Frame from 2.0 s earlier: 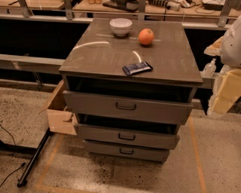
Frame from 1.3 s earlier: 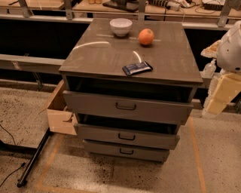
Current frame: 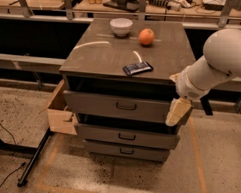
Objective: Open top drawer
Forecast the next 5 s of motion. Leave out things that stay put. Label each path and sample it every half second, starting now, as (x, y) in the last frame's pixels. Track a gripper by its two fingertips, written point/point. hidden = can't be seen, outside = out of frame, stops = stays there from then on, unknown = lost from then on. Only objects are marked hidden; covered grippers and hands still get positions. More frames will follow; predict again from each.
gray wooden drawer with black handle: (128, 102) (128, 102) (128, 102) (128, 102) (128, 102) (128, 102) (128, 102) (127, 103) (127, 107) (126, 110) (126, 110)
robot gripper with yellow fingers: (170, 78)/(169, 124) (170, 80)/(169, 126) (171, 84)/(169, 129) (169, 88)/(167, 131) (165, 92)/(164, 132) (160, 93)/(159, 131) (156, 98)/(156, 129) (155, 100)/(155, 121) (155, 107)/(155, 120) (155, 112)/(156, 121) (157, 105)/(158, 117)

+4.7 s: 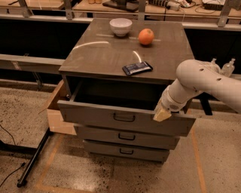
gray wooden drawer with black handle: (127, 109) (126, 110) (126, 110) (126, 110) (126, 110) (126, 110) (126, 110) (126, 110) (126, 113) (125, 120) (124, 129)
robot gripper with yellow fingers: (155, 110)/(156, 119) (158, 103)/(159, 115) (161, 96)/(161, 114) (163, 96)/(163, 110) (162, 100)/(162, 105) (160, 102)/(160, 104) (155, 104)/(156, 106) (153, 107)/(154, 110) (155, 115)/(156, 117) (158, 127)/(160, 130) (165, 147)/(166, 150)

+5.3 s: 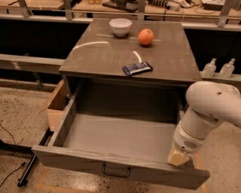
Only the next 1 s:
gray wooden drawer with black handle: (123, 136) (122, 141) (121, 141)
robot gripper with yellow fingers: (169, 159)/(171, 163) (176, 165)/(178, 169) (183, 147)/(185, 150)

